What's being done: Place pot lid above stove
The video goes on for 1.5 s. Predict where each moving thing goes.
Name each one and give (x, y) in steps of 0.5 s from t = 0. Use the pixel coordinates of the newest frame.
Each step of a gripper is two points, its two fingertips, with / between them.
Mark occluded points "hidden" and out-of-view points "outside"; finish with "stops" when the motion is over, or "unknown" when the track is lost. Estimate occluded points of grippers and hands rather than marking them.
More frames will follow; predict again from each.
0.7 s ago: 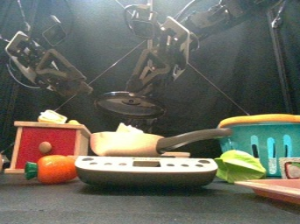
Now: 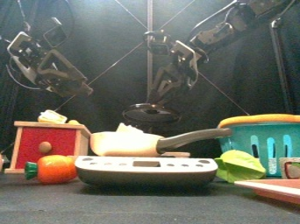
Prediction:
glass pot lid with black rim: (151, 114) (178, 139) (188, 150) hidden
robot's right gripper: (152, 96)/(155, 104) (176, 124)/(179, 128) (184, 133)/(188, 137) (185, 134)/(192, 140)

